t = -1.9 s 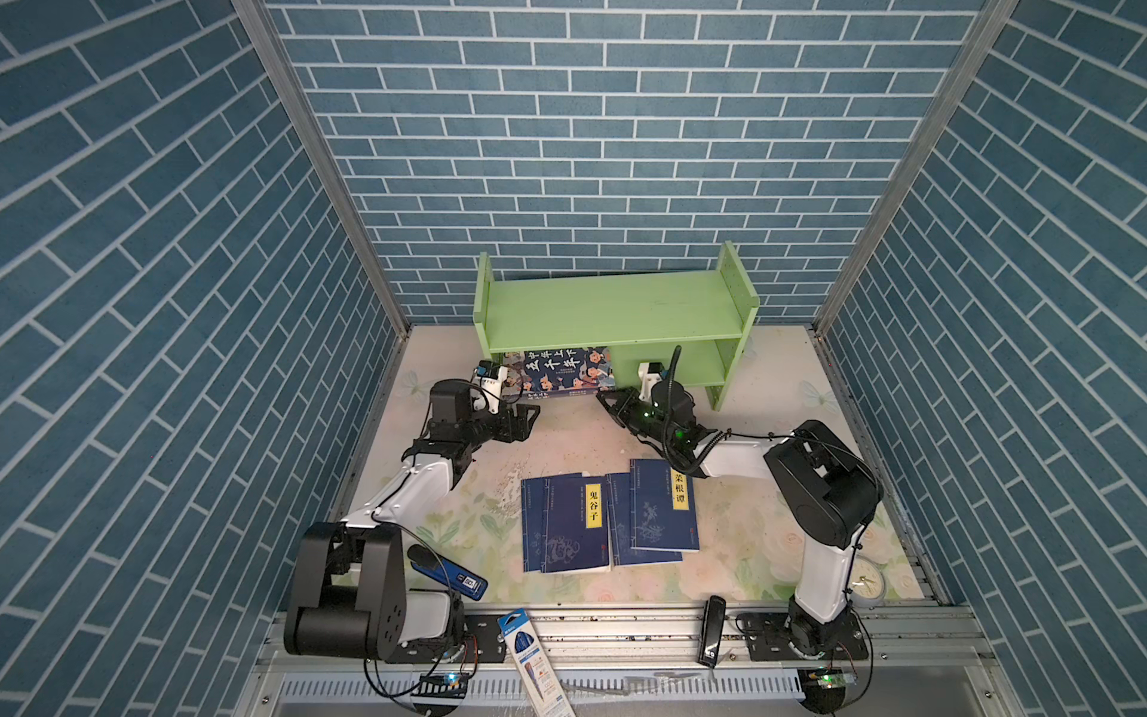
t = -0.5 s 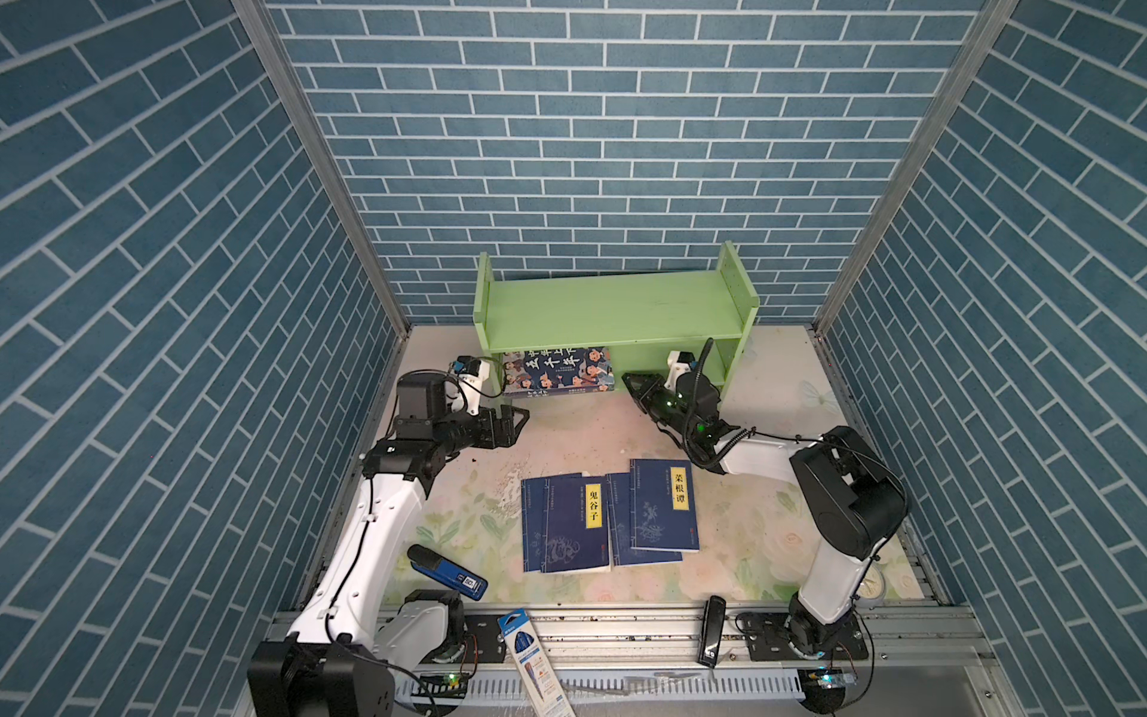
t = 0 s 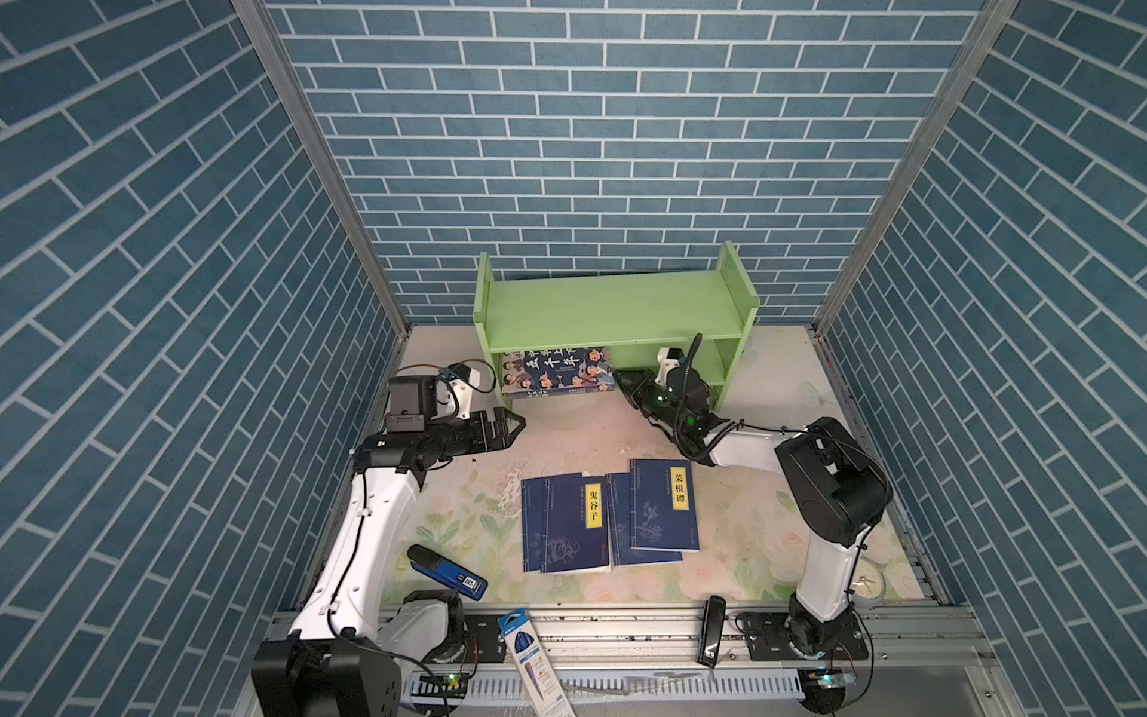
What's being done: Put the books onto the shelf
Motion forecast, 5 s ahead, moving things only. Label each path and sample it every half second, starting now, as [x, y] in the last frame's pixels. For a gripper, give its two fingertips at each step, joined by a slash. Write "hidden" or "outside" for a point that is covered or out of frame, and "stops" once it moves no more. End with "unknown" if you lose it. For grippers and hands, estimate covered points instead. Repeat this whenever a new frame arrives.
robot's left gripper: [488, 428]/[524, 422] [491, 430]/[525, 421] [511, 446]/[539, 438] [565, 488]/[593, 487] [614, 478]/[645, 484] [621, 488]/[654, 493] [624, 493]/[657, 494] [629, 490]/[660, 491] [629, 490]/[657, 488] stops
robot's right gripper: [614, 373]/[615, 376] [612, 375]/[615, 379] [655, 387]/[664, 398] [683, 478]/[708, 497] [674, 485]/[696, 504] [666, 486]/[685, 502] [665, 491]/[681, 505] [674, 496]/[686, 506] [673, 502]/[684, 511] [676, 497]/[681, 503] [681, 493]/[683, 496]

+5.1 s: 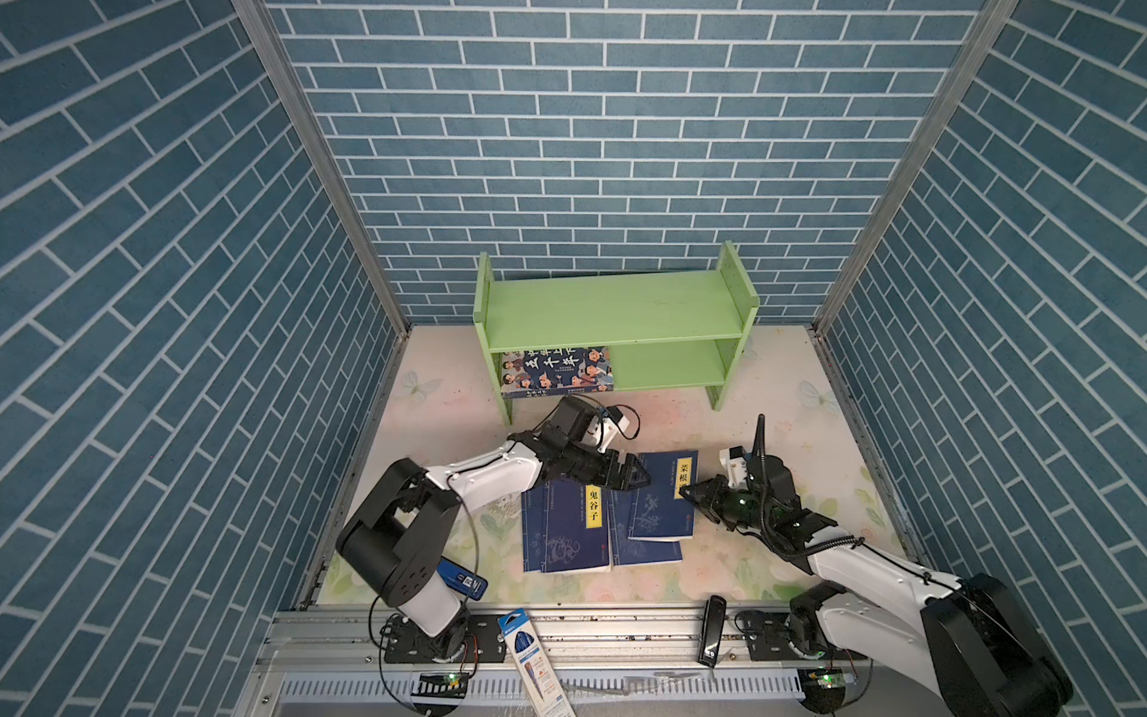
blue book with yellow label: [663, 495] [662, 465] [657, 460] [653, 453] [651, 436] [633, 389] [581, 331] [547, 323] [548, 327] [557, 329] [562, 326]
robot's left gripper: [620, 476]/[650, 480] [602, 458]/[629, 457] [622, 451]/[640, 443] [631, 448]/[641, 440] [634, 434]/[636, 433] [629, 387]/[630, 387] [562, 324]/[564, 323] [525, 314]/[527, 312] [526, 323]/[527, 320] [521, 338]/[525, 328] [504, 372]/[517, 349]
robot's right gripper: [681, 491]/[683, 493] [681, 458]/[682, 460] [677, 456]/[678, 457] [672, 451]/[673, 453] [666, 439]/[674, 450] [700, 412]/[712, 425] [662, 373]/[671, 387] [588, 353]/[598, 366] [571, 338]/[575, 348] [567, 337]/[568, 338] [594, 326]/[596, 328]

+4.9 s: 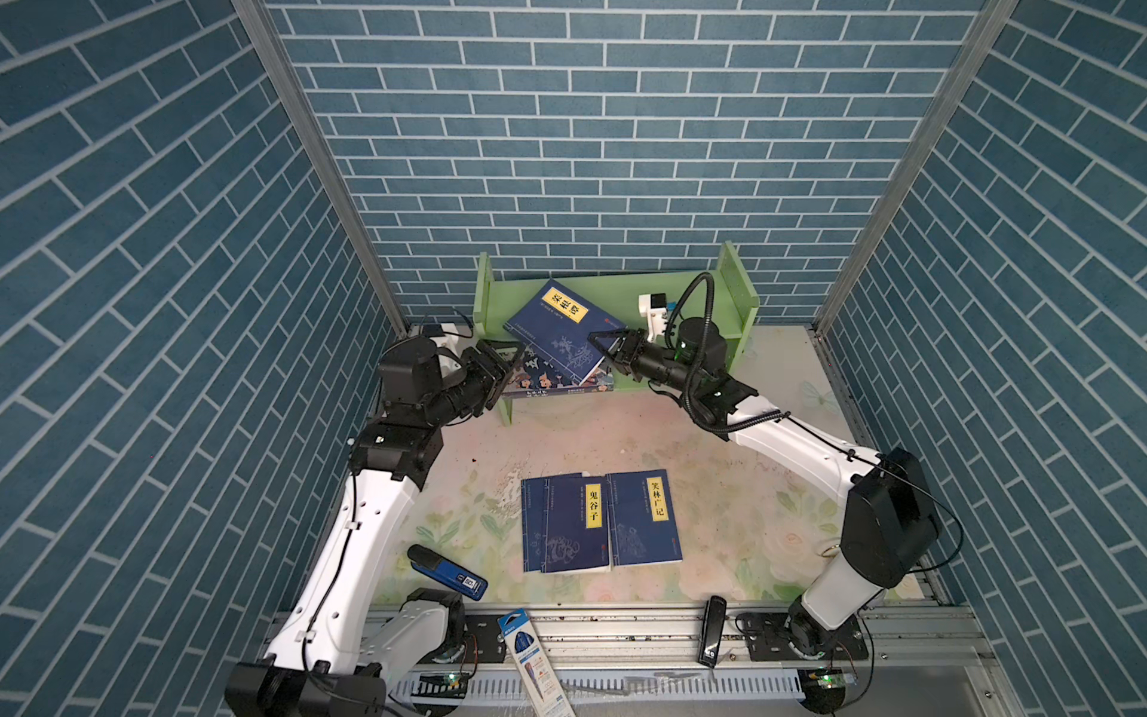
blue book with yellow label: [565, 330] [555, 317] [553, 331] [549, 328] [544, 312] [542, 312] [544, 312] [547, 311] [570, 317] [550, 314] [541, 315]
robot's left gripper: [511, 369]/[523, 346] [508, 375]/[520, 350] [527, 353]/[533, 333] [533, 341]/[534, 338] [526, 320]/[527, 317] [527, 320]/[527, 316] [530, 321]/[530, 318] [531, 341]/[534, 324] [516, 351]/[522, 322] [482, 319]/[484, 289] [468, 308]/[467, 276]
robot's right gripper: [590, 336]/[591, 338] [583, 324]/[584, 326] [583, 333]/[584, 335] [585, 329]/[589, 344] [603, 354]/[612, 372] [573, 338]/[581, 355] [567, 334]/[570, 341] [570, 332]/[571, 334] [591, 338]/[593, 341] [576, 330]/[578, 333] [567, 329]/[569, 331]

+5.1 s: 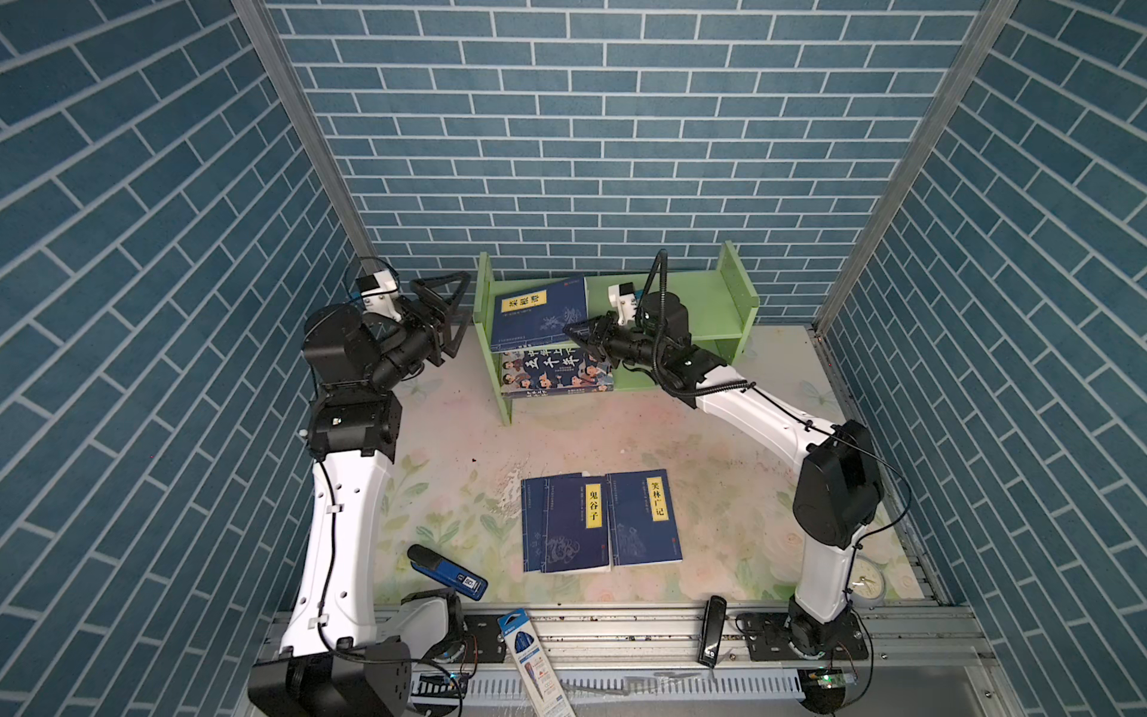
robot's left gripper: [468, 308]/[467, 276] [469, 310]/[467, 277] [471, 317]/[469, 282] [473, 328]/[472, 293] [496, 434]/[507, 402] [530, 508]/[558, 488] [534, 532]/[565, 517] [548, 525]/[577, 510] [554, 519]/[576, 507] [555, 518]/[572, 503] [565, 508]/[569, 504]
robot's right gripper: [566, 328]/[567, 331] [561, 323]/[571, 337] [566, 317]/[584, 340] [591, 331]/[619, 354] [632, 405]/[660, 418] [602, 487]/[630, 497] [589, 509]/[615, 517] [583, 512]/[606, 519] [585, 514]/[606, 520] [579, 512]/[601, 520] [575, 509]/[603, 519]

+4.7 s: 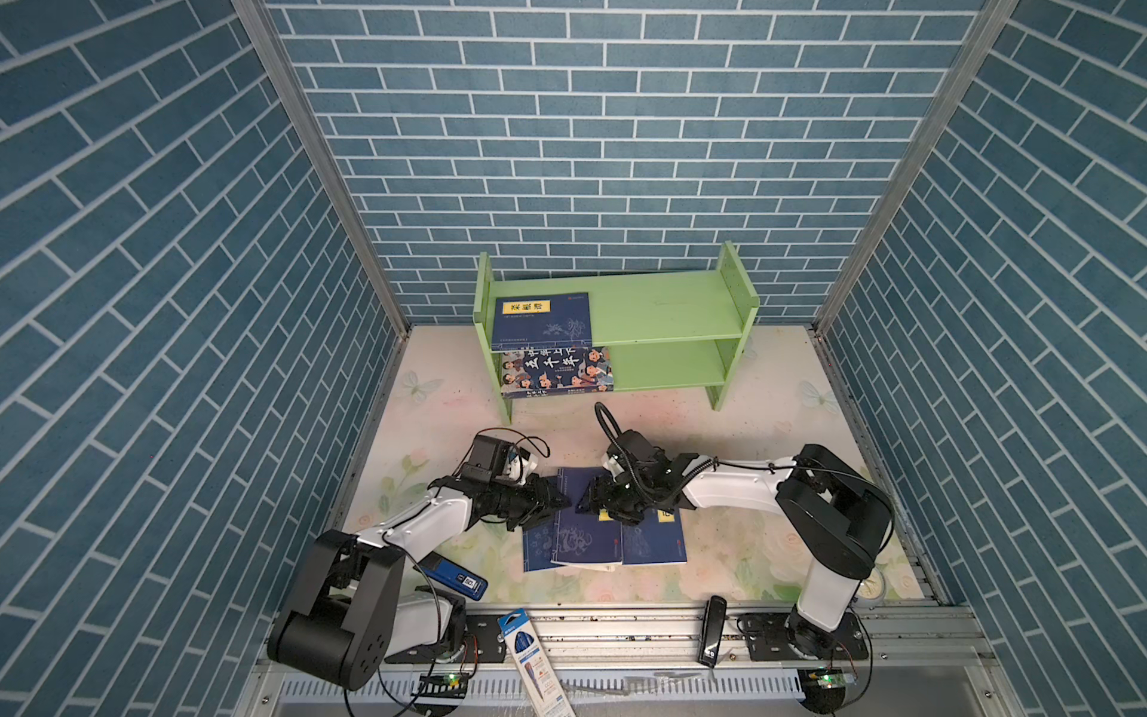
thick navy book with yellow label: [588, 514] [591, 510] [594, 505] [605, 477] [623, 391] [605, 290] [565, 239] [557, 254] [548, 277] [558, 280] [560, 303]
robot's left gripper: [560, 514]/[571, 504] [565, 507]/[567, 505] [568, 496]/[569, 494] [574, 472]/[576, 470] [592, 388]/[594, 388] [562, 283]/[563, 282] [530, 251]/[530, 249] [526, 268]/[526, 266] [518, 295]/[519, 292] [516, 333]/[523, 312] [508, 344]/[514, 322]
robot's right gripper: [577, 511]/[601, 520] [576, 507]/[607, 517] [594, 484]/[634, 494] [629, 461]/[664, 473] [686, 414]/[702, 421] [650, 371]/[659, 374] [586, 332]/[596, 338] [581, 296]/[581, 306] [582, 294]/[582, 296] stops

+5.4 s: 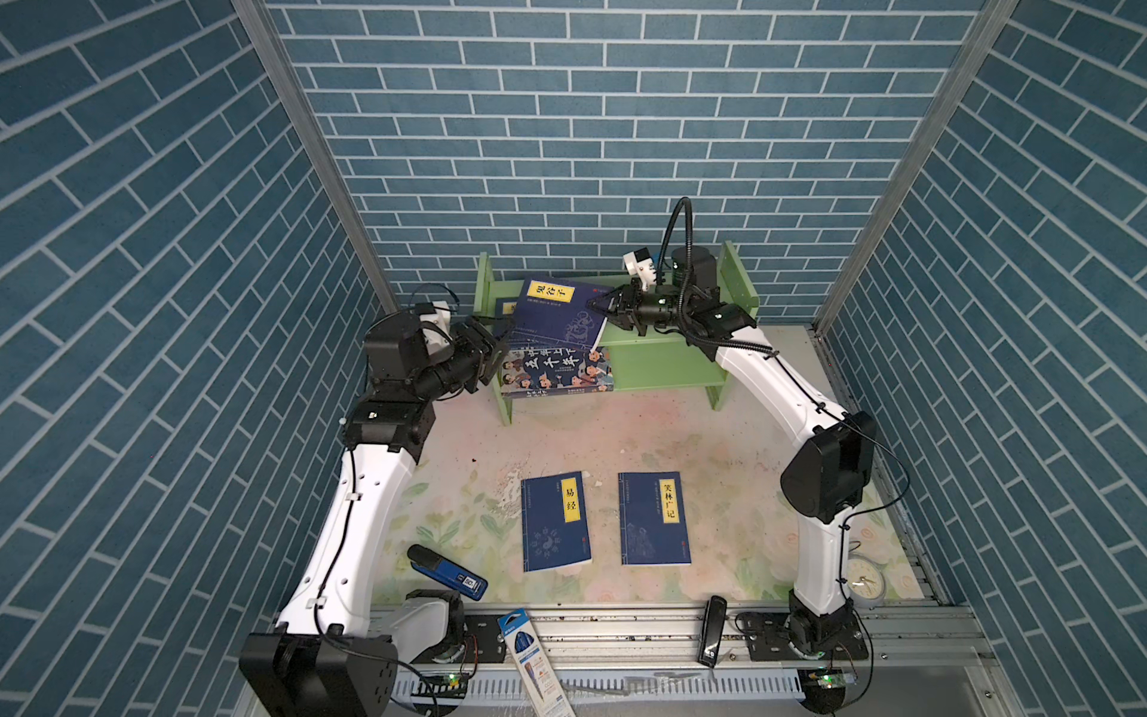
robot's right gripper: [588, 305]/[590, 306] [589, 304]/[592, 308] [595, 299]/[604, 310] [605, 305]/[608, 307] [599, 296]/[601, 297] [589, 291]/[596, 298] [616, 273]/[636, 287] [595, 308]/[617, 323] [588, 308]/[607, 322] [583, 309]/[595, 319] [589, 313]/[592, 315]

